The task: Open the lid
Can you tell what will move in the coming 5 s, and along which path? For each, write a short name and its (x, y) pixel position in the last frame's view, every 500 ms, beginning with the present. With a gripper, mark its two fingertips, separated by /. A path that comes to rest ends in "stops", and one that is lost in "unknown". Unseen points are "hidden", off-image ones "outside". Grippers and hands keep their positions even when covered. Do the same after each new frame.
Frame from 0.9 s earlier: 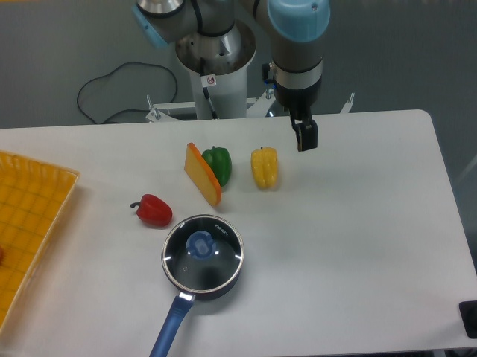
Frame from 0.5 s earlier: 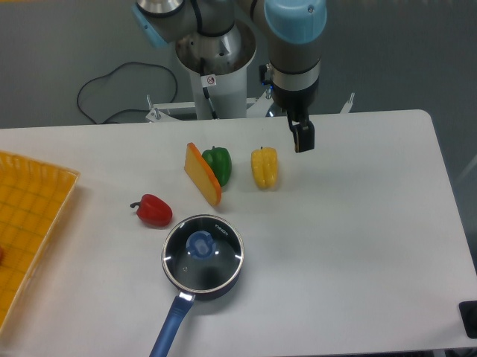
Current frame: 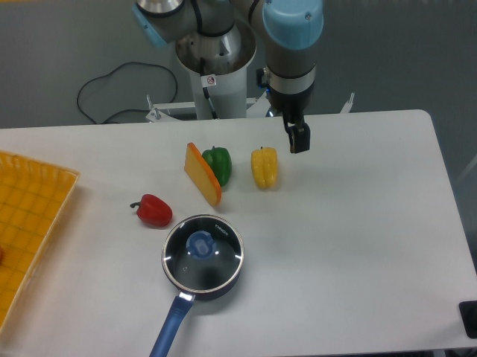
gripper: (295, 149)/(282, 112) (287, 154)/(271, 118) (286, 155)/(270, 119) (283, 161)/(261, 127) (267, 183)/(241, 152) (247, 207)/(220, 176) (227, 239)/(201, 209) (217, 258)/(191, 228) (213, 262)/(187, 232) (212, 262)/(187, 232) (213, 259)/(189, 230)

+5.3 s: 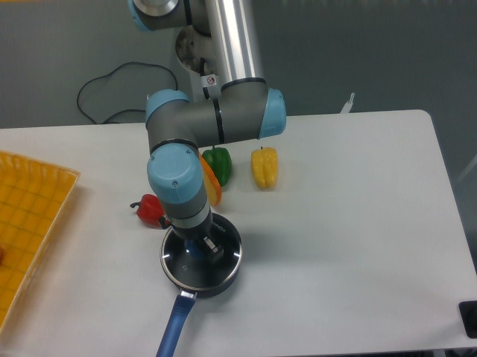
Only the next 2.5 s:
glass lid with blue knob: (201, 252) (200, 251) (201, 239) (217, 221) (238, 215) (254, 206)
gripper: (210, 255)/(192, 233) (208, 254)/(193, 237) (207, 243)/(192, 227) (223, 222)/(210, 204) (243, 218)/(232, 199) (262, 208)/(250, 188)

